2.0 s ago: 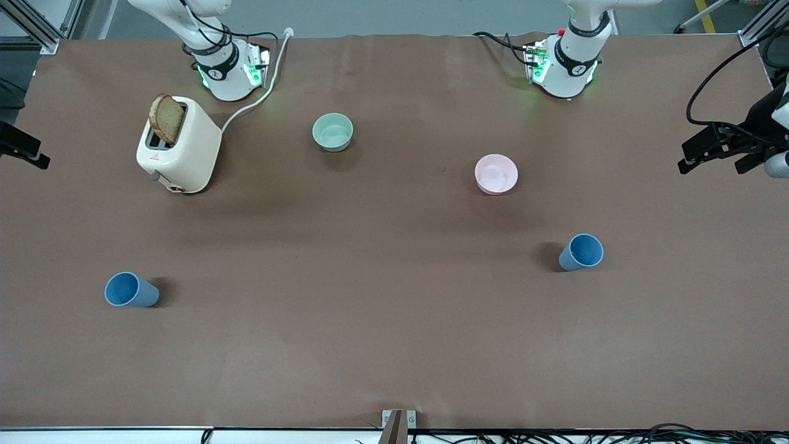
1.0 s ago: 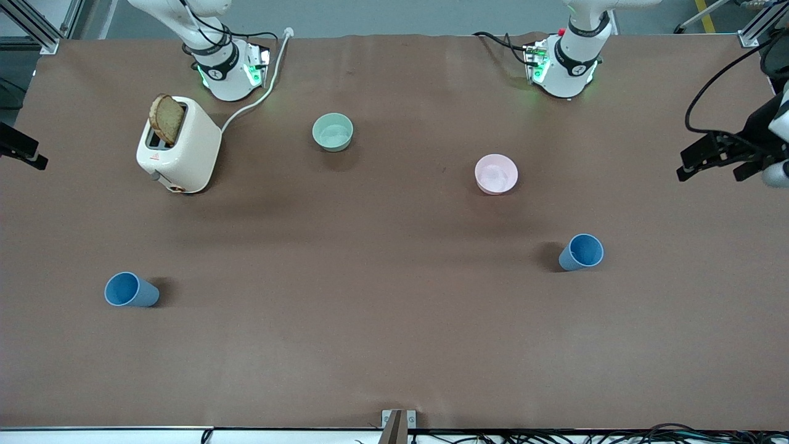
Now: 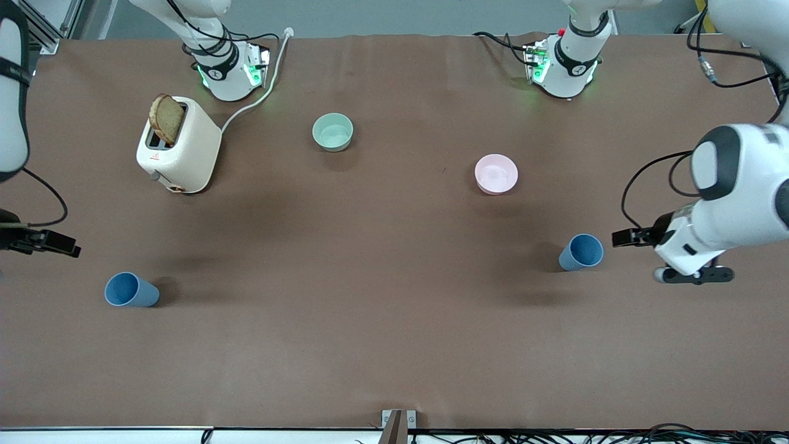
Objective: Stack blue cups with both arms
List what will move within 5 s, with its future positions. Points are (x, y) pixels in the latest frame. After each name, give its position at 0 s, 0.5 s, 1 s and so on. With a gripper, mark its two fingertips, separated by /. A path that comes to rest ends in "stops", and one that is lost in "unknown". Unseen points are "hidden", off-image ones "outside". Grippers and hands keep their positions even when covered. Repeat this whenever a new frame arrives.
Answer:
blue cup: (581, 253) (581, 253) (581, 253) (581, 253) (580, 253) (564, 256) (455, 244) hidden hidden (391, 222) (391, 222)
blue cup: (131, 290) (131, 290) (131, 290) (131, 290) (131, 290) (130, 292) (95, 274) (67, 215) (68, 198) (72, 196) (95, 206)
robot's left gripper: (617, 243)/(656, 241) (593, 251)/(628, 250) (586, 253)/(620, 252) (586, 253)/(605, 253) (595, 254)/(597, 254) (583, 259)/(585, 260) (470, 251)/(472, 252) (410, 221)/(412, 222) (403, 229)/(405, 230) (390, 223)/(408, 234) (436, 238)/(475, 255)
robot's right gripper: (32, 249)/(75, 252) (65, 269)/(103, 272) (75, 282)/(112, 284) (93, 289)/(126, 291) (108, 289)/(123, 291) (113, 291)/(115, 292) (74, 275)/(77, 275) (40, 213)/(43, 212) (49, 196)/(52, 196) (49, 197)/(51, 197) (65, 202)/(67, 202)

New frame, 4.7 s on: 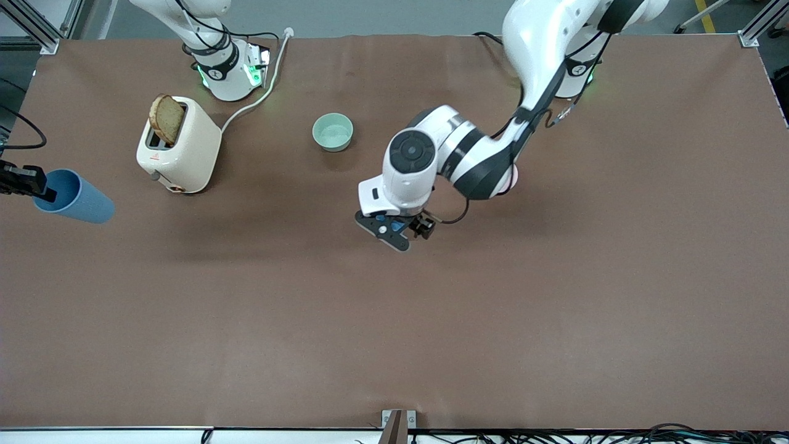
blue cup: (73, 196) (110, 213) (198, 235) (294, 227) (352, 213) (377, 210) (391, 211) (391, 216) stops
robot's left gripper: (389, 216)/(415, 233) (491, 266)/(533, 278) (610, 280)/(656, 280) (668, 254)/(720, 250) (729, 213)/(782, 205) (712, 211)/(766, 206) (705, 205)/(758, 199) (704, 204)/(757, 199) (704, 204)/(756, 199) (699, 202)/(750, 196) (700, 186)/(751, 181)
robot's right gripper: (51, 197)/(53, 197) (85, 212)/(87, 212) (181, 234)/(183, 234) (281, 224)/(283, 224) (333, 214)/(335, 214) (368, 204)/(370, 204) (371, 208)/(373, 208) (366, 210)/(383, 211) (302, 222)/(338, 229) (143, 227)/(180, 237) (11, 189)/(58, 196)

